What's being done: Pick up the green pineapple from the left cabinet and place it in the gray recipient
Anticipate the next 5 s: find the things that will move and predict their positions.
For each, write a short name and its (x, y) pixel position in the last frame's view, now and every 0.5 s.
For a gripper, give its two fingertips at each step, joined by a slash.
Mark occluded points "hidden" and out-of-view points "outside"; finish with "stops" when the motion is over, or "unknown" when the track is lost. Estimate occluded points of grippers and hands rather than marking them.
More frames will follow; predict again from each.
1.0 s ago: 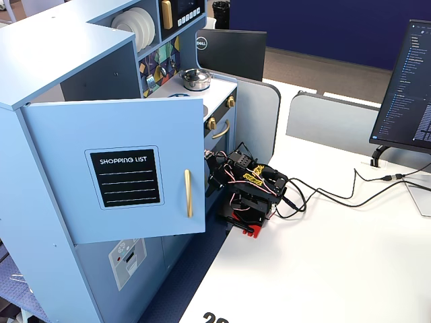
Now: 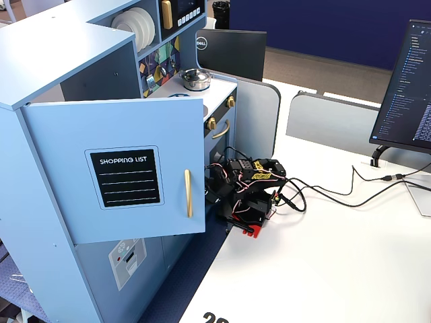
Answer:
black robot gripper: (190, 210)/(195, 214) (175, 194)/(181, 203) (155, 173)/(160, 188) (143, 168)/(148, 183) (131, 166)/(136, 179) (136, 172)/(139, 181) (154, 164)/(156, 173) (156, 132)/(156, 142) (159, 101)/(156, 110) (155, 95)/(154, 111) (171, 135)/(173, 147)

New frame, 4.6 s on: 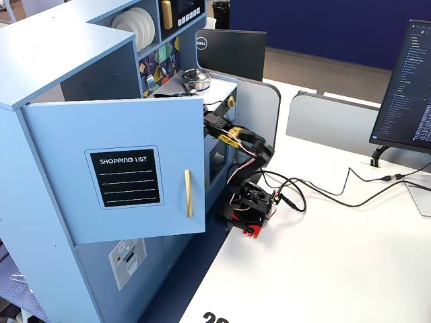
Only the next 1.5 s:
black robot gripper: (154, 96)/(154, 113) (175, 145)/(177, 155) (195, 195)/(200, 198) (200, 198)/(204, 199)

